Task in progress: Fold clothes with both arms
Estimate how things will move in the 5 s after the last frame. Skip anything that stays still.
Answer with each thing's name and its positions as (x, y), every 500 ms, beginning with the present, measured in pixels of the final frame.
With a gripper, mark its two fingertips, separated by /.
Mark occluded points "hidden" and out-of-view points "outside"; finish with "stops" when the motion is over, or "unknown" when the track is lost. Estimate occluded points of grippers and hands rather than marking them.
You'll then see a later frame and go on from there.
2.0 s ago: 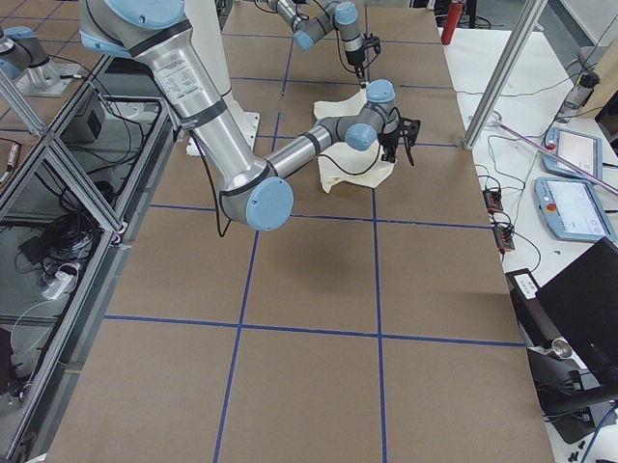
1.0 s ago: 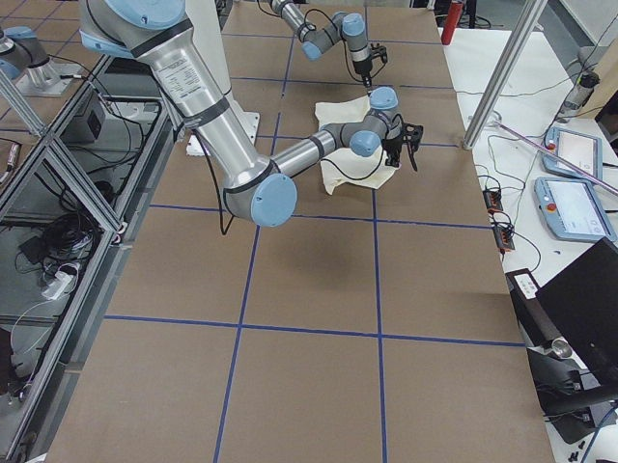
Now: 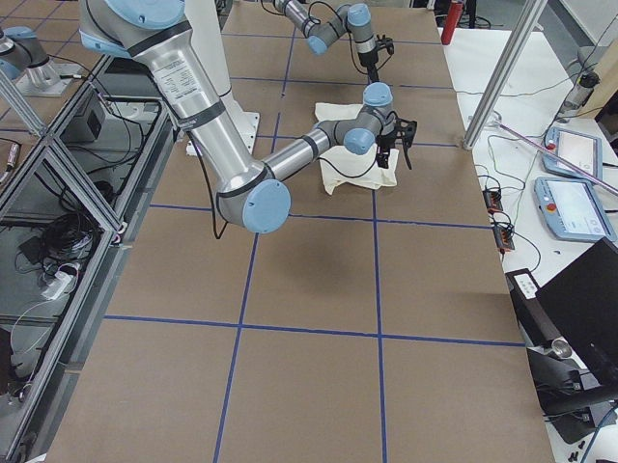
cream cloth garment: (356, 144) (356, 144) (356, 144) (356, 144) (356, 144) (356, 144) (336, 156) (316, 165) (303, 170) stops
robot's left gripper: (374, 83)/(378, 93) (373, 78)/(376, 88) (373, 77)/(376, 87) (373, 78)/(376, 87) (373, 78)/(376, 87) (373, 78)/(376, 88) (373, 78)/(376, 88) (372, 78)/(375, 88) (364, 84)/(367, 93) (326, 104)/(334, 111) (299, 113)/(306, 120)
robot's right gripper: (392, 151)/(387, 167) (358, 156)/(350, 175) (340, 165)/(331, 183) (334, 174)/(324, 190) (330, 178)/(322, 191) (325, 183)/(325, 184) (300, 176)/(300, 176) (254, 180)/(253, 181) (257, 170)/(251, 179) (298, 137)/(285, 156) (314, 128)/(301, 147)

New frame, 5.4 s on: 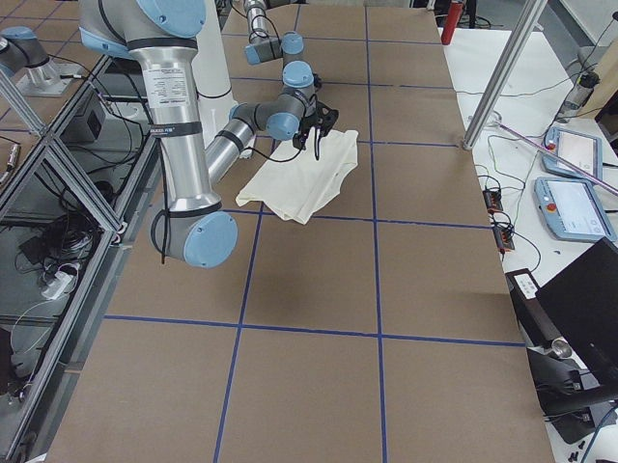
cream cloth garment: (303, 170) (303, 170) (304, 169) (309, 166) (326, 159) (343, 152) (360, 145) stops
robot's left gripper: (295, 119)/(301, 125) (301, 118)/(306, 123) (304, 120)/(304, 120) (322, 113)/(322, 114) (366, 107)/(366, 107) (402, 114)/(402, 114) (415, 119)/(416, 120) (421, 105)/(424, 113) (405, 87)/(406, 97) (392, 78)/(391, 87) (390, 79)/(389, 88)
robot's right gripper: (316, 129)/(304, 149) (317, 129)/(304, 149) (317, 130)/(304, 149) (317, 130)/(305, 150) (317, 130)/(305, 150) (319, 131)/(306, 150) (321, 136)/(308, 155) (325, 141)/(314, 160) (319, 138)/(311, 153) (296, 140)/(295, 154) (294, 147)/(295, 158)

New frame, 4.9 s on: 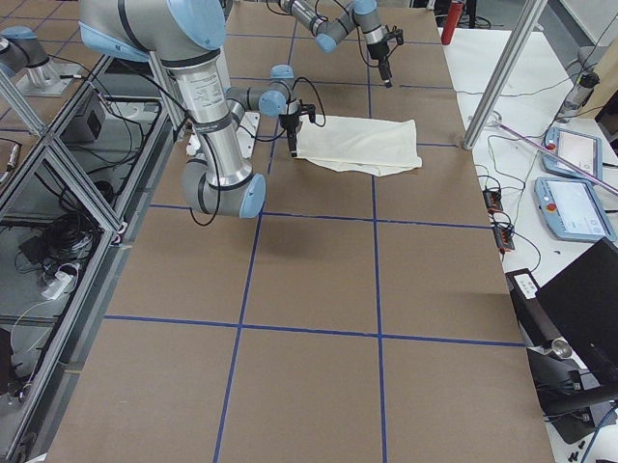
robot's left gripper: (390, 79)/(389, 88) (388, 80)/(388, 89) (387, 82)/(386, 91) (386, 83)/(385, 92) (386, 83)/(385, 92) (386, 83)/(385, 92) (382, 87)/(381, 96) stops
robot's right gripper: (294, 145)/(295, 157) (294, 147)/(295, 158) (296, 146)/(297, 158) (298, 150)/(300, 161) (299, 153)/(300, 164) (300, 158)/(301, 168) (304, 164)/(305, 175) (309, 165)/(311, 177) (323, 151)/(325, 163) (330, 154)/(333, 165) (328, 156)/(330, 168)

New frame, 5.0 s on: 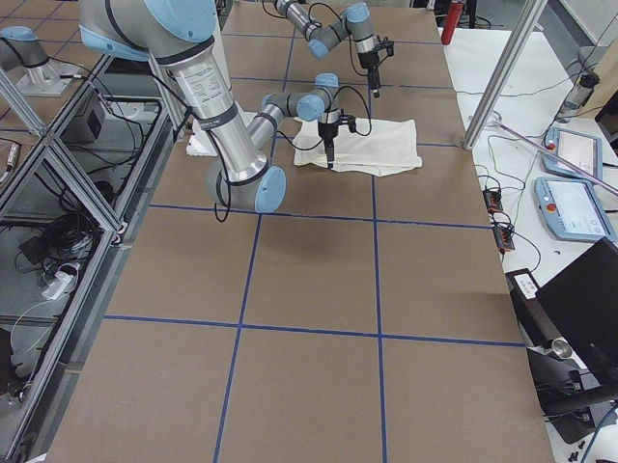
robot's left gripper: (379, 89)/(377, 98) (379, 89)/(378, 98) (379, 89)/(378, 97) (379, 89)/(377, 97) (377, 88)/(375, 96) (376, 85)/(374, 92) (376, 84)/(374, 91) (376, 84)/(374, 91) (376, 85)/(373, 92) (368, 90)/(367, 97) (342, 99)/(347, 104)
robot's right gripper: (328, 156)/(330, 168) (329, 159)/(331, 171) (333, 168)/(335, 179) (337, 170)/(338, 181) (348, 156)/(350, 168) (369, 160)/(372, 171) (374, 163)/(377, 175) (381, 170)/(385, 182) (393, 177)/(397, 189) (389, 156)/(392, 170) (359, 142)/(358, 159)

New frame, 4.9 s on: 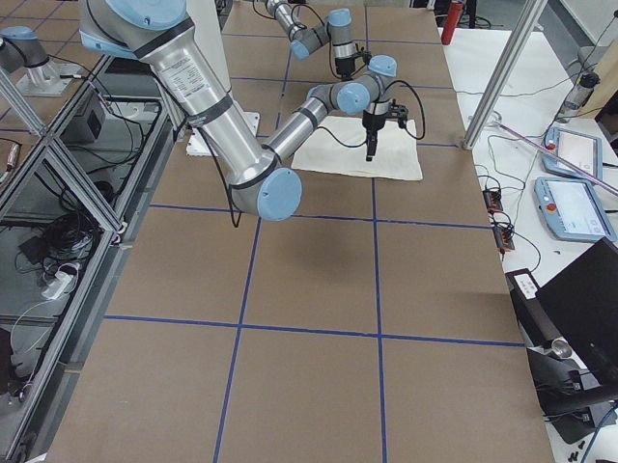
robot's left gripper: (347, 100)/(351, 105) (320, 101)/(328, 107) (298, 109)/(307, 117) (297, 111)/(305, 119) (298, 111)/(306, 118) (300, 113)/(305, 118) (304, 116)/(304, 116) (302, 113)/(302, 114) (294, 112)/(294, 112) stops
robot's right gripper: (365, 144)/(366, 160) (341, 137)/(336, 154) (334, 136)/(328, 153) (334, 136)/(328, 153) (334, 136)/(328, 154) (334, 136)/(328, 154) (334, 136)/(328, 154) (332, 135)/(326, 153) (321, 131)/(311, 147) (310, 136)/(297, 150) (304, 147)/(290, 159)

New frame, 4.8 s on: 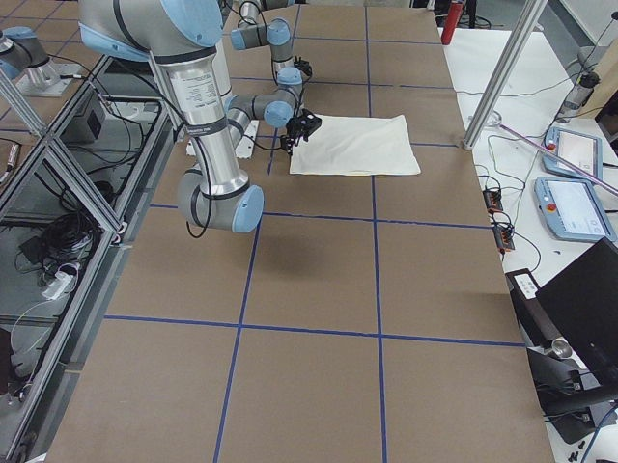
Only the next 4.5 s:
cream cloth garment: (351, 146) (351, 146) (351, 146) (351, 146) (351, 146) (353, 146) (354, 147) (354, 146) (349, 145) (325, 144)
robot's left gripper: (293, 112)/(293, 112) (293, 112)/(293, 113) (294, 112)/(294, 112) (294, 112)/(294, 112) (294, 112)/(294, 112) (295, 112)/(295, 112) (295, 112)/(295, 112) (294, 112)/(294, 112) (291, 108)/(292, 108) (276, 99)/(276, 99)
robot's right gripper: (305, 142)/(291, 154) (303, 149)/(288, 161) (299, 149)/(285, 160) (299, 148)/(285, 160) (299, 152)/(286, 163) (300, 153)/(289, 161) (298, 155)/(293, 159) (298, 154)/(298, 154) (294, 144)/(293, 145) (271, 127)/(270, 127)

